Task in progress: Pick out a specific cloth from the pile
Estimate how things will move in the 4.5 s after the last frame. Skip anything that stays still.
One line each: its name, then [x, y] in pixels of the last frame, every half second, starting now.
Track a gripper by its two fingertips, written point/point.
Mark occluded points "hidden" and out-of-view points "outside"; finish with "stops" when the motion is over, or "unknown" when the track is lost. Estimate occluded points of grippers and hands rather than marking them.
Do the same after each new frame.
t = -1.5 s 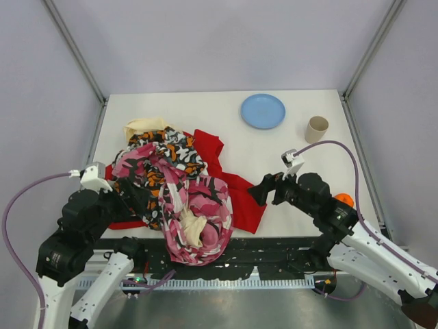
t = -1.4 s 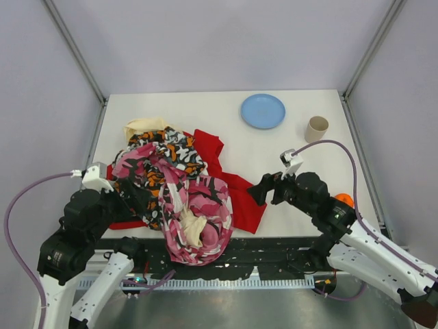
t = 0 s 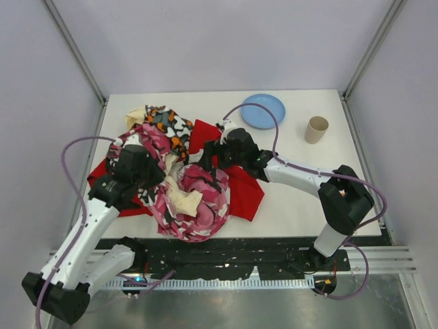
white cloth: [186, 166] [183, 169] [197, 150] [218, 128] [278, 131] [295, 135] [322, 141] [298, 147] [294, 167] [298, 168]
pink camouflage cloth: [177, 189] [168, 186] [178, 193] [192, 202] [192, 202] [192, 202] [192, 202] [192, 202] [192, 201] [190, 198]
orange and black camouflage cloth: [153, 145] [123, 137] [129, 140] [134, 142] [133, 141] [131, 141] stops
cream cloth: [168, 168] [164, 152] [168, 154] [173, 153] [177, 158] stops
left gripper: [156, 184]/[165, 175] [136, 171]/[142, 163] [143, 164]/[150, 159] [152, 158]/[160, 154] [160, 151]/[170, 145] [167, 150]/[171, 142] [186, 174]/[189, 163] [180, 177]/[184, 167] [177, 178]/[182, 167] [165, 179]/[171, 166]
right gripper: [205, 170]/[198, 162] [201, 167]/[195, 161] [202, 124]/[199, 120] [223, 75]/[221, 71] [315, 44]/[314, 39] [331, 56]/[334, 50] [344, 81]/[347, 75] [301, 102]/[299, 96] [303, 162]/[305, 158] [312, 143]/[323, 150]

